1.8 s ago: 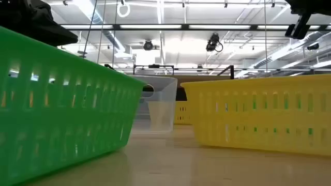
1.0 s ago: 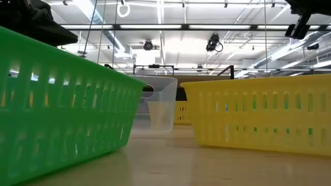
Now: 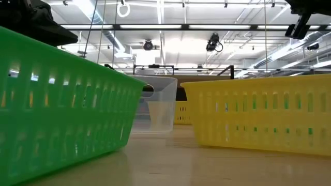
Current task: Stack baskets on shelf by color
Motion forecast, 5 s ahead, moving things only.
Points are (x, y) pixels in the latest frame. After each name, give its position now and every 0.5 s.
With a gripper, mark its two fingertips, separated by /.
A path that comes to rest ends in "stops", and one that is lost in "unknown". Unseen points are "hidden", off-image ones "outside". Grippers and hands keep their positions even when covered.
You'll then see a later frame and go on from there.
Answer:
robot's left gripper: (78, 40)/(77, 38) (79, 39)/(79, 36) (80, 32)/(80, 29) outside outside outside outside outside (136, 6)/outside (133, 33)/(136, 9) (128, 75)/(128, 57)
robot's right gripper: outside outside outside outside outside outside outside outside outside/(234, 1) outside/(257, 10) (272, 1)/(271, 11)

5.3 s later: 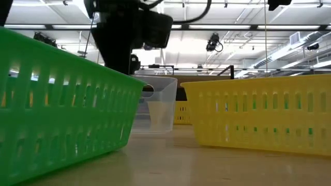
clear plastic bin: (149, 104) (143, 97) (151, 56) (168, 21) (169, 36) (169, 57) (169, 63) stops
robot's left gripper: (125, 99)/(122, 89) (126, 90)/(126, 90) outside outside (165, 28)/(165, 27) (164, 56)/(164, 56) stops
robot's right gripper: (272, 1)/(271, 11) (268, 4)/(268, 13) (268, 4)/(268, 13) (268, 4)/(268, 13) (267, 4)/(268, 13) stops

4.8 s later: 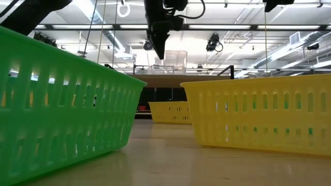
robot's left gripper: (162, 59)/(162, 59) (163, 58)/(164, 57) (162, 58)/(162, 58) (162, 58)/(162, 58) (162, 58)/(162, 58) (162, 58)/(162, 58) (161, 48)/(161, 47) (169, 8)/outside (187, 15)/(197, 6) (201, 58)/(215, 57) (200, 90)/(214, 94)
robot's right gripper: (265, 3)/(267, 12) (265, 3)/(267, 12) (265, 3)/(267, 12) (265, 3)/(267, 12) (265, 3)/(267, 13) (264, 4)/(266, 13) (264, 4)/(266, 13) (265, 4)/(266, 13) (271, 1)/(271, 11) outside/(292, 2) outside

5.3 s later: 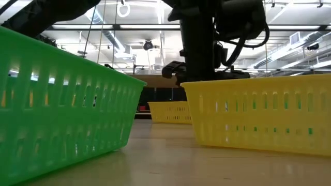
yellow slotted basket: (182, 113) (185, 113) (185, 113) (188, 112) (193, 107) (189, 91) (168, 52) (162, 23) (156, 1) (146, 4) (136, 7)
robot's left gripper: (197, 103)/(211, 107) (199, 90)/(212, 92) (202, 88)/(214, 90) (203, 103)/(214, 104) (206, 107)/(208, 107) (194, 71)/(195, 71) (161, 20)/(162, 20) outside outside outside outside
robot's right gripper: outside outside outside outside outside outside outside outside outside outside outside/(285, 2)

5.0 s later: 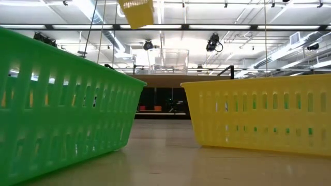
yellow slotted basket: (136, 7) (128, 36) (126, 55) (132, 57) (132, 63) (132, 67) stops
robot's left gripper: outside (109, 30)/(108, 30) (114, 43)/(114, 43) (117, 45)/(117, 45) (118, 51)/(117, 51) (117, 52)/(115, 52) (113, 34)/(112, 34) outside outside outside outside
robot's right gripper: outside/(285, 2) outside/(284, 2) outside/(285, 2) outside/(285, 2) outside/(285, 2) outside/(285, 2) outside/(294, 8) (323, 45)/(315, 53) (294, 83)/(295, 89) (274, 101)/(278, 104) (275, 105)/(278, 103)

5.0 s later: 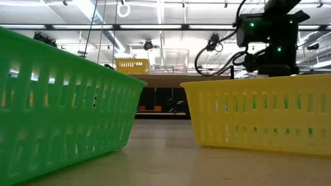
green slotted basket: (277, 116) (277, 116) (277, 116) (277, 116) (277, 116) (257, 95) (237, 74) (217, 53) (211, 61) (210, 64) (209, 66)
robot's right gripper: (275, 105)/(278, 103) (308, 74)/(303, 78) outside outside outside (291, 54)/(290, 54) (236, 22)/(236, 23) (219, 48)/(219, 48) (213, 58)/(213, 58) (211, 57)/(211, 57) (207, 55)/(207, 56)

